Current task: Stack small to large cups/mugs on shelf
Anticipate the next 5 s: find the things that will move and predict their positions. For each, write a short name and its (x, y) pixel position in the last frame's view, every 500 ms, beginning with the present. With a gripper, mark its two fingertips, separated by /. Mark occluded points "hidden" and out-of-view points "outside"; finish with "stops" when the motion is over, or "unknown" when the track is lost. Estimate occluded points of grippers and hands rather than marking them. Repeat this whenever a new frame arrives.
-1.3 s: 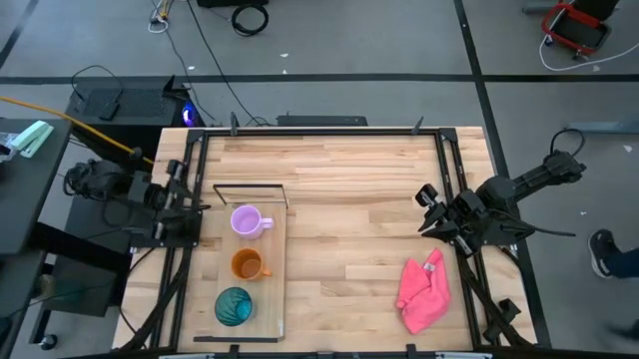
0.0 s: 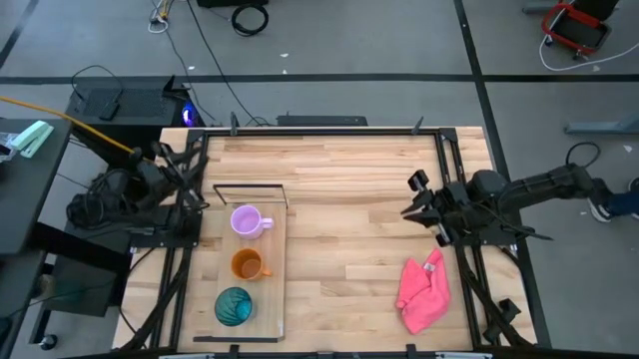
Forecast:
robot's left gripper: (205, 149)/(211, 159) (186, 129)/(195, 136) (175, 123)/(184, 129) (216, 144)/(222, 153) (203, 129)/(211, 134) (195, 124)/(203, 128) (191, 127)/(200, 129) (195, 131)/(204, 133) stops
robot's right gripper: (404, 218)/(402, 214) (410, 184)/(410, 180) (420, 164)/(420, 160) (416, 189)/(415, 185) (409, 201)/(408, 198) (402, 199)/(401, 195) (401, 200)/(400, 196) (394, 203)/(394, 200) stops

